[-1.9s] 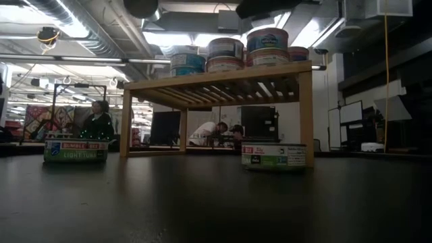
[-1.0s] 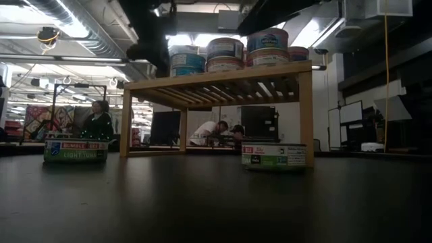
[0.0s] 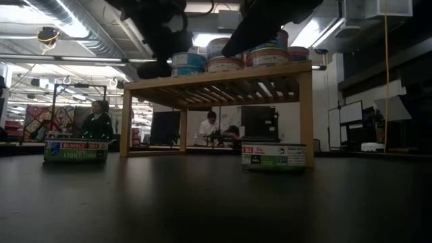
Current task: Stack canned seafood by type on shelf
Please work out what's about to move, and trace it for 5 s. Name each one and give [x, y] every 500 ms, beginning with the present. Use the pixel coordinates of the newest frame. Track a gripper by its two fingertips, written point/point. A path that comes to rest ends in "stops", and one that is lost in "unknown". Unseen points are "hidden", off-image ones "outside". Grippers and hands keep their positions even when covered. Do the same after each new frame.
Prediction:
green tuna can: [76, 151] [76, 151] [76, 151] [76, 151] [76, 151] [76, 151] [83, 151] [87, 151] [94, 151] [102, 150] [128, 141]
left gripper: [170, 74]/[175, 59] [173, 75]/[182, 55] [168, 68]/[175, 53] [133, 59]/[137, 53] [96, 79]/[101, 75] [74, 114]/[90, 114] [76, 147]/[92, 137] [87, 151]/[97, 140] [94, 145]/[101, 138] [95, 141]/[107, 137] [123, 119]/[126, 114]
right gripper: [227, 57]/[222, 52] [228, 58]/[223, 53] [227, 57]/[222, 52] [218, 46]/[214, 41] [196, 29]/[191, 21] [162, 41]/[151, 27] [139, 86]/[133, 77] [134, 96]/[129, 88] [134, 96]/[129, 88] [135, 97]/[130, 89] [142, 104]/[143, 85]

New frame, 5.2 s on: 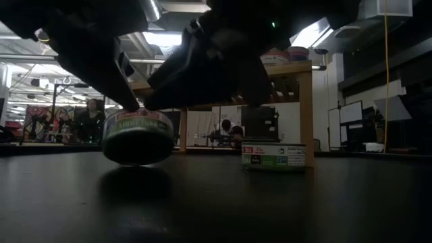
green tuna can: [138, 137] [153, 124] [162, 114] [160, 108] [155, 103] [150, 99] [148, 60] [145, 24] [153, 24] [153, 49] [153, 66]
left gripper: [134, 110]/[134, 105] [151, 90]/[129, 90] [159, 75]/[125, 81] [157, 73]/[133, 74] [150, 79]/[143, 65] [144, 84]/[153, 55] [134, 47]/[144, 24] [135, 10]/[152, 4] [146, 14]/[151, 6] [149, 45]/[148, 31] [151, 68]/[154, 51]
right gripper: [145, 107]/[149, 83] [158, 116]/[163, 84] [164, 117]/[175, 79] [160, 110]/[173, 77] [151, 101]/[163, 74] [142, 91]/[153, 72] [146, 49]/[154, 32] [209, 22]/[204, 10] outside outside outside

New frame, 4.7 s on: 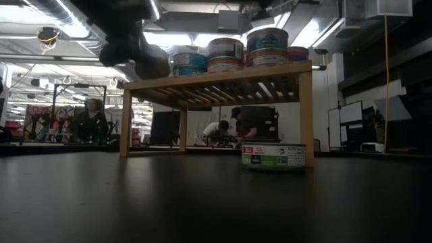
green tuna can: [153, 62] [153, 69] [153, 73] stops
left gripper: [149, 61]/[147, 45] [153, 72]/[158, 56] [158, 76]/[164, 60] [164, 77]/[168, 59] [169, 77]/[172, 58] [172, 63]/[175, 52] [175, 50]/[177, 46] [174, 45]/[176, 38] [172, 45]/[173, 35] [169, 52]/[169, 42] [169, 55]/[167, 45]
right gripper: outside outside outside outside outside outside [252, 45]/[246, 39] [271, 106]/[260, 95] [282, 148]/[270, 135] [279, 155]/[269, 140] [272, 155]/[267, 142]

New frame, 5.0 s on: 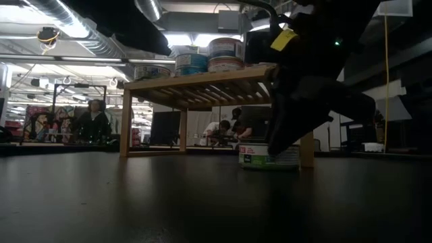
green tuna can: [269, 157] [265, 157] [245, 153] [206, 140] [197, 148] [189, 155] [186, 159] stops
left gripper: [169, 55]/[167, 45] [161, 47]/[162, 41] [180, 61]/[183, 55] [170, 134]/[194, 105] [168, 134]/[192, 105] [165, 134]/[190, 106] [164, 134]/[190, 107] [164, 134]/[190, 107] [163, 134]/[190, 107] [160, 133]/[188, 107] [149, 146]/[178, 112]
right gripper: [272, 155]/[267, 142] [269, 151]/[266, 142] [248, 143]/[246, 136] [209, 115]/[208, 109] [200, 108]/[198, 102] [192, 100]/[188, 94] [200, 106]/[196, 100] [214, 135]/[205, 126] [209, 152]/[200, 141] [199, 151]/[193, 141] [185, 148]/[181, 140]

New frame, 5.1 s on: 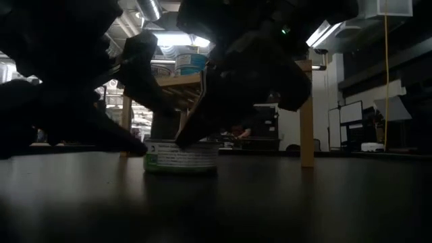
green tuna can: [181, 157] [157, 136] [155, 129] [172, 79] [165, 19] [150, 25] [149, 51] [149, 54] [150, 56] [152, 57] [154, 59]
left gripper: [146, 151]/[175, 113] [137, 149]/[153, 102] [141, 137]/[142, 99] [161, 81]/[151, 46] [161, 19]/[155, 6] [148, 24]/[144, 6] [147, 52]/[147, 33] [148, 55]/[150, 37] [149, 57]/[153, 40] [157, 58]/[160, 43] [163, 53]/[166, 41]
right gripper: [182, 147]/[178, 140] [156, 106]/[153, 100] [149, 94]/[144, 88] [188, 34]/[183, 27] outside outside outside outside outside outside outside

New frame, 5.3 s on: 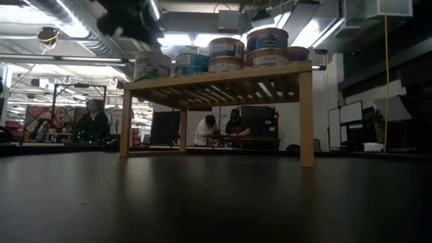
left gripper: [161, 47]/[164, 36] outside outside [112, 54]/[105, 42] [112, 63]/[105, 52] [111, 74]/[105, 64] [111, 78]/[106, 69] stops
right gripper: outside outside outside [319, 70]/[325, 63] [330, 82]/[338, 76] [337, 83]/[344, 78] stops

